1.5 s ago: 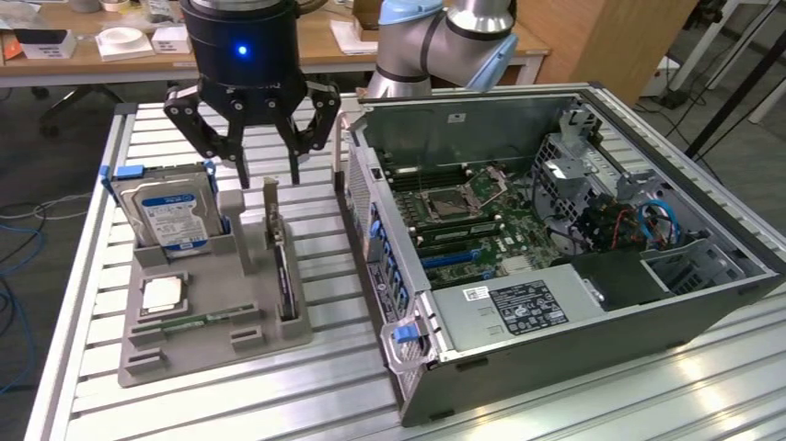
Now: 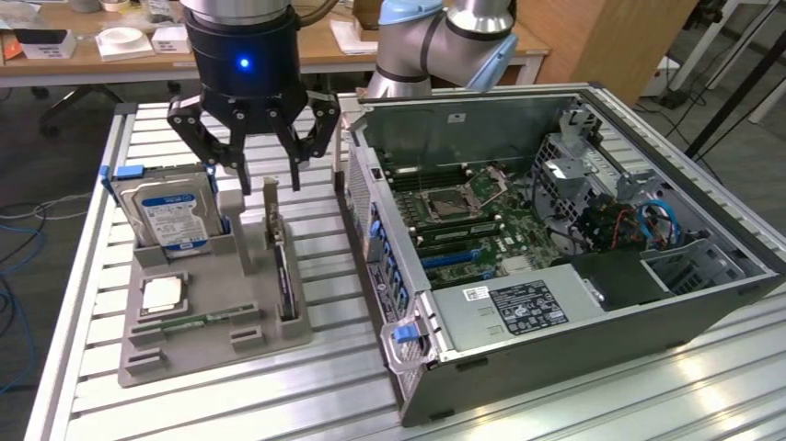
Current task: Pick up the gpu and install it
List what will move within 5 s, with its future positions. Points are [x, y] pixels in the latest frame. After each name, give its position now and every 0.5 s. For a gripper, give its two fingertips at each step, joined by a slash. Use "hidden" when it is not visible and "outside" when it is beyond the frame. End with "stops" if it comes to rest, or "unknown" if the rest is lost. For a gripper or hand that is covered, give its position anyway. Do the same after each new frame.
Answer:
robot gripper: [247, 194]/[296, 190] [247, 195]/[296, 191] [248, 197]/[297, 192] [248, 198]/[297, 194] [248, 200]/[297, 195] [248, 201]/[297, 196] [248, 201]/[297, 197] [248, 202]/[297, 198] [249, 206]/[298, 202] stops

